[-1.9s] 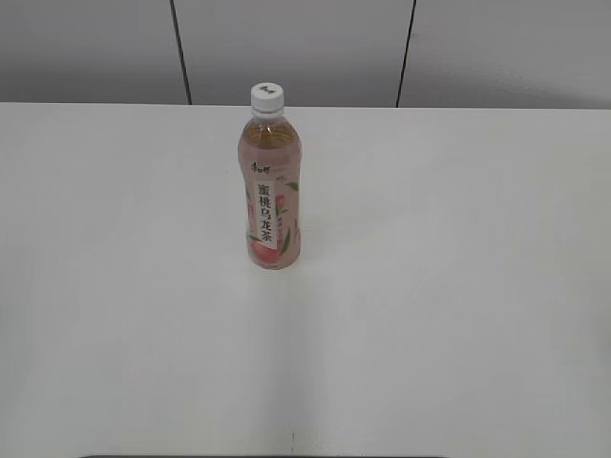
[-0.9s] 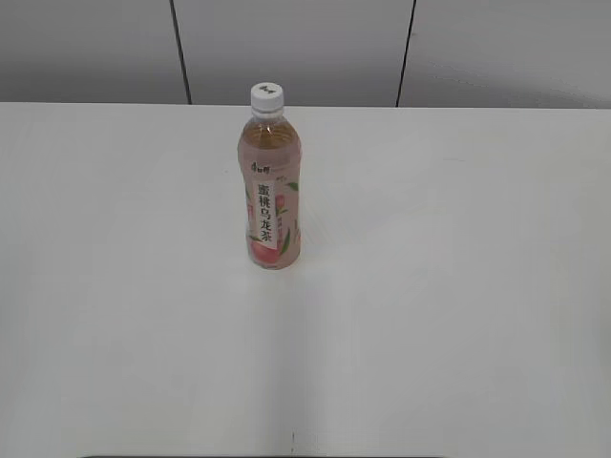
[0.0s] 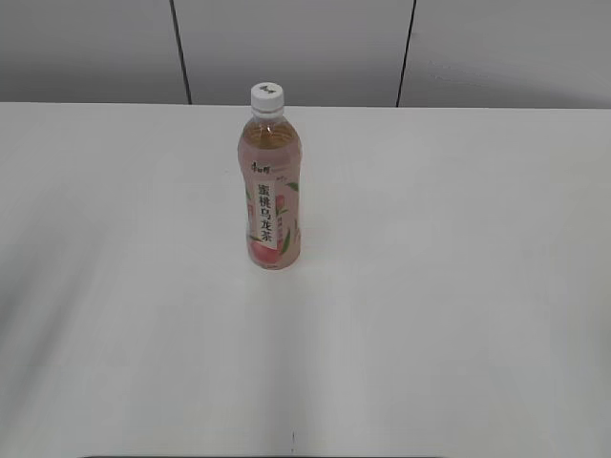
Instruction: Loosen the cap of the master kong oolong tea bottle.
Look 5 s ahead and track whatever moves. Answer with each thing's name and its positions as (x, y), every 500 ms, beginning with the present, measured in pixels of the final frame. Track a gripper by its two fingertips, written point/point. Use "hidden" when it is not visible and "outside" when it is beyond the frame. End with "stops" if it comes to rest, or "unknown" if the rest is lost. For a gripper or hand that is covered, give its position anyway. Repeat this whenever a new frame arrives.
robot's left gripper: outside outside/(35, 185) (35, 171)/(75, 191) (83, 124)/(122, 136) (168, 168)/(201, 188) (217, 175)/(248, 202) (238, 168)/(270, 194) (254, 160)/(285, 182) (257, 155)/(291, 180) (261, 140)/(296, 165) (264, 151)/(297, 175)

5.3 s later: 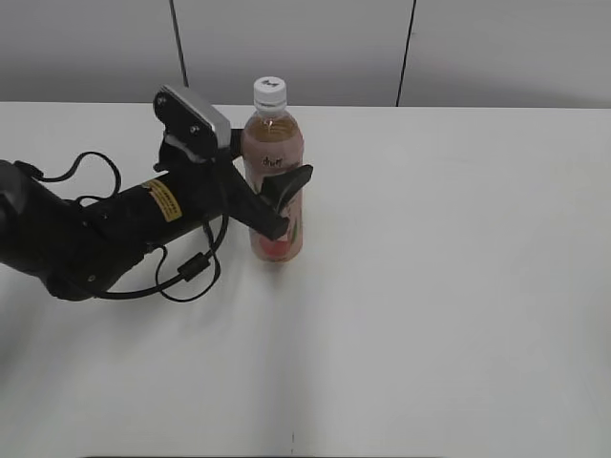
pink oolong tea bottle: (274, 177) (275, 177) (287, 185) (288, 187) (289, 188) (293, 192) (296, 194) (293, 194) (293, 195) (297, 197) (298, 198)
white bottle cap: (270, 90) (272, 92) (291, 99) (293, 101) (295, 102) (301, 108) (308, 113) (309, 113) (313, 115) (319, 119) (322, 121)
robot's left gripper: (269, 141)/(301, 163) (275, 147)/(301, 166) (290, 152)/(314, 175) (294, 157)/(317, 181) (294, 157)/(317, 181) (296, 159)/(319, 183) (303, 163)/(324, 191) (299, 161)/(320, 189) (301, 162)/(321, 191) (307, 166)/(328, 196) (307, 166)/(328, 195)
robot's right gripper: outside outside outside (509, 2)/(540, 14) (352, 0)/(392, 14) (304, 42)/(352, 74) (299, 47)/(344, 79) (289, 57)/(335, 86) (299, 81)/(344, 106) (297, 93)/(339, 114) (302, 113)/(343, 131)

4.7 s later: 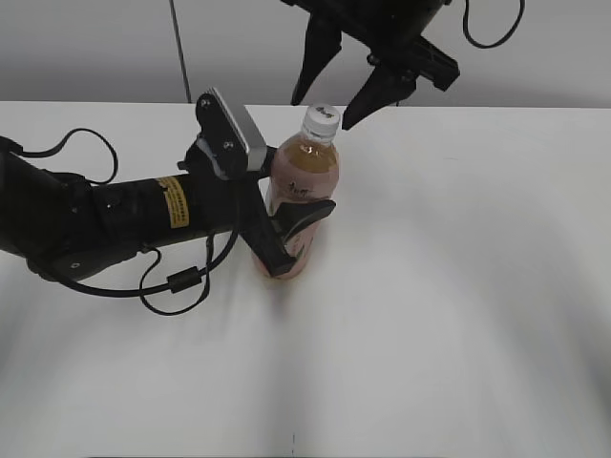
pink oolong tea bottle: (298, 198) (298, 198) (298, 198) (298, 198) (297, 198) (297, 198) (298, 190) (298, 181) (296, 170) (277, 155) (271, 178)
white bottle cap: (322, 120) (323, 121) (324, 121) (325, 122) (325, 122) (326, 122) (352, 111) (379, 100) (413, 98) (474, 145) (479, 225)
robot's left gripper: (307, 166)/(328, 196) (307, 166)/(327, 195) (307, 166)/(327, 196) (308, 166)/(328, 196) (309, 166)/(329, 196) (308, 165)/(328, 195) (307, 164)/(328, 195) (308, 165)/(328, 195) (306, 133)/(331, 159) (275, 122)/(301, 139) (272, 148)/(298, 163)
robot's right gripper: (299, 100)/(341, 119) (306, 115)/(339, 129) (308, 118)/(336, 126) (321, 128)/(337, 117) (331, 133)/(327, 112) (335, 133)/(318, 110) (337, 128)/(315, 106) (354, 111)/(334, 88) (402, 102)/(405, 80) (461, 160)/(478, 149) (466, 237)/(485, 228)

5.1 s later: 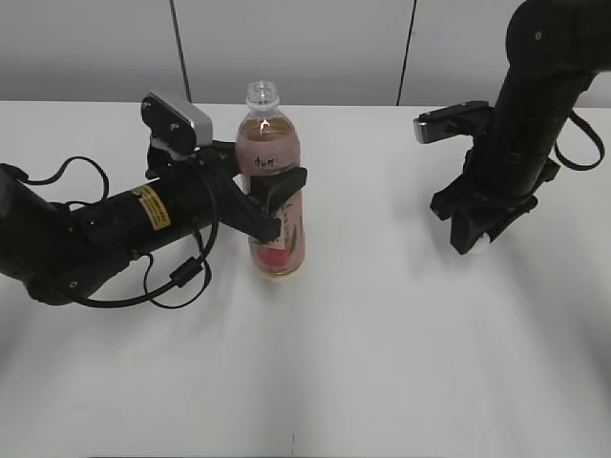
pink oolong tea bottle: (271, 185) (277, 190) (281, 192) stops
white bottle cap: (476, 241) (464, 263) (462, 269) stops
robot's left gripper: (273, 151)/(298, 166) (279, 156)/(304, 173) (284, 159)/(308, 178) (283, 153)/(313, 178) (271, 170)/(303, 195) (207, 182)/(242, 200) (130, 102)/(178, 116) outside outside outside outside
robot's right gripper: (462, 248)/(480, 240) (451, 271)/(469, 263) (436, 279)/(472, 264) (430, 278)/(468, 265) (432, 272)/(470, 258) (439, 241)/(481, 229) (469, 192)/(519, 181) (524, 258)/(581, 245) outside outside outside

